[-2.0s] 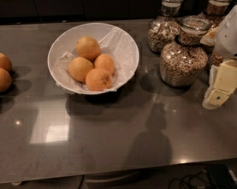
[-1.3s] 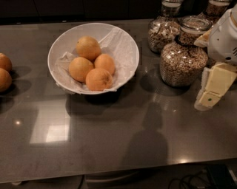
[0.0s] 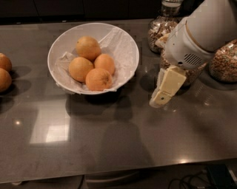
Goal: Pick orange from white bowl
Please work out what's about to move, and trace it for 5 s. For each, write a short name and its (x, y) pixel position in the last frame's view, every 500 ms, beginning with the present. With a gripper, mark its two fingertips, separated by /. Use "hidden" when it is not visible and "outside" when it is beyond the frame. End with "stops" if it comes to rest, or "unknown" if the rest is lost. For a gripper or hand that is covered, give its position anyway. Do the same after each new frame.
robot gripper: (154, 105)/(156, 44) (134, 98)/(144, 41) (119, 93)/(133, 38) (115, 92)/(130, 37) (105, 88)/(124, 36) (97, 87)/(118, 39) (90, 86)/(113, 43) (90, 83)/(110, 50) (93, 82)/(110, 55) (92, 83)/(110, 54) (91, 85)/(110, 52)

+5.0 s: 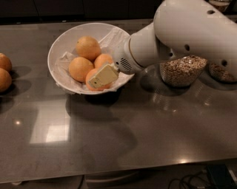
robot gripper: (91, 85)/(110, 52) (90, 85)/(110, 55) (89, 86)/(109, 58) (89, 87)/(109, 60) (90, 88)/(108, 62) (90, 89)/(108, 64) (91, 90)/(108, 64) (92, 90)/(108, 65) (93, 89)/(107, 67) (93, 89)/(107, 68) (94, 89)/(107, 69)

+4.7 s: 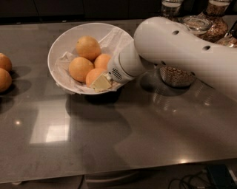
robot gripper: (94, 89)/(107, 69) (94, 89)/(107, 69) (96, 80)/(106, 65) (100, 67)/(105, 59) (101, 63)/(105, 57) (96, 69)/(106, 55) (91, 74)/(108, 53) (86, 85)/(112, 48) (88, 83)/(110, 51) (90, 78)/(109, 54) (91, 77)/(108, 56)

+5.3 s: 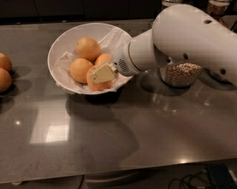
robot gripper: (91, 78)/(107, 57) (90, 81)/(107, 60) (89, 84)/(107, 62) (89, 86)/(107, 64) (89, 87)/(106, 65) (89, 88)/(106, 66) (90, 89)/(106, 67) (90, 89)/(106, 67) (91, 89)/(107, 67) (92, 87)/(108, 66) (94, 85)/(110, 64)

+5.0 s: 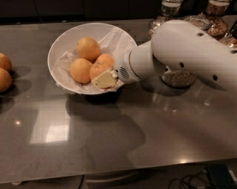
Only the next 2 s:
large orange: (103, 74) (105, 67) (106, 65) stops
robot gripper: (94, 85)/(110, 64) (97, 80)/(113, 58) (99, 78)/(114, 56) stops

